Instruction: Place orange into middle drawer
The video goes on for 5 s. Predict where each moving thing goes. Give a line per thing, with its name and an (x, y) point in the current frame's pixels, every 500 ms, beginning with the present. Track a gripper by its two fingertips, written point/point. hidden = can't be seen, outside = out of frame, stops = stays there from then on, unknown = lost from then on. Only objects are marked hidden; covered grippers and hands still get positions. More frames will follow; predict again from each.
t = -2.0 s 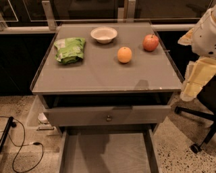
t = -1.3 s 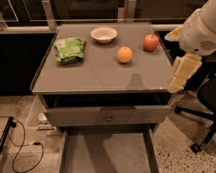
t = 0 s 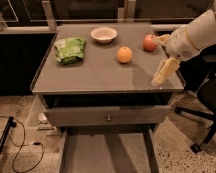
orange: (125, 55) (125, 55) (125, 55) (125, 55) (125, 55) (124, 56) (124, 56) (125, 56) (127, 58) (130, 59) (139, 67)
robot gripper with yellow fingers: (154, 83)/(154, 41) (144, 79)/(145, 41) (135, 75)/(137, 41) (130, 73)/(134, 41) (126, 71)/(130, 42) (124, 66)/(127, 47) (123, 64)/(125, 49) (124, 64)/(126, 50) (126, 66)/(129, 51) (129, 68)/(131, 51) (138, 77)/(140, 59)

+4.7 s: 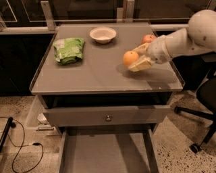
orange: (131, 59) (144, 71) (157, 83) (156, 104) (147, 125) (142, 128) (134, 136) (126, 140) (126, 141) (124, 145) (122, 149)
robot gripper with yellow fingers: (130, 69)/(132, 52) (142, 82)/(144, 63) (155, 95)/(157, 73) (154, 115)/(156, 93) (146, 136)/(147, 115) (141, 139)/(142, 118) (132, 146)/(134, 128) (125, 149)/(127, 132) (124, 149)/(126, 133) (122, 153)/(124, 138) (120, 156)/(123, 142)

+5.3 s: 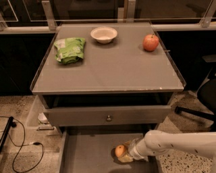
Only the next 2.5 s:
orange: (121, 151) (122, 153) (123, 155) stops
robot gripper with yellow fingers: (119, 159)/(122, 145) (120, 161)/(123, 147) (120, 163)/(124, 149) (121, 163)/(124, 149) (121, 167)/(128, 145) (122, 172)/(133, 142)

